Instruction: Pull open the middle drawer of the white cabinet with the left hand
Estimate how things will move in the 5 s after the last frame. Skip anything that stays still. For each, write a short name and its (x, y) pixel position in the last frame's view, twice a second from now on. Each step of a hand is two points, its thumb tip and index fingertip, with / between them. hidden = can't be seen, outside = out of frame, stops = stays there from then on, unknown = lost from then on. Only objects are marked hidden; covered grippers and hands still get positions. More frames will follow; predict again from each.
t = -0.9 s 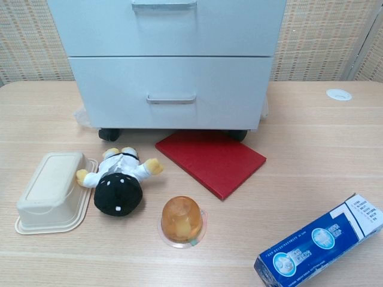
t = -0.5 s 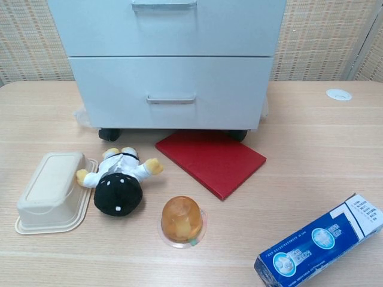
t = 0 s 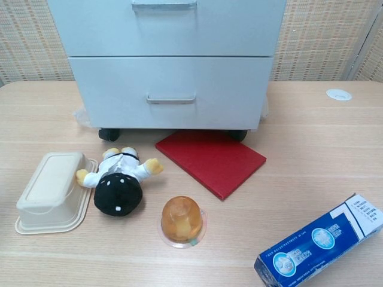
white cabinet middle drawer: (167, 22) (167, 22) (167, 22) (167, 22) (167, 22) (166, 24) (164, 29) (162, 33) (159, 38) (157, 44) (157, 45)
left robot hand: outside (41, 46)/(67, 17) (101, 27)/(124, 2) (132, 19)/(148, 0) (136, 19)/(151, 3) (133, 20)/(147, 7) (130, 25)/(141, 11) (124, 29)/(136, 15) (119, 30)/(133, 21) (111, 35)/(132, 26) (88, 1)/(108, 0)

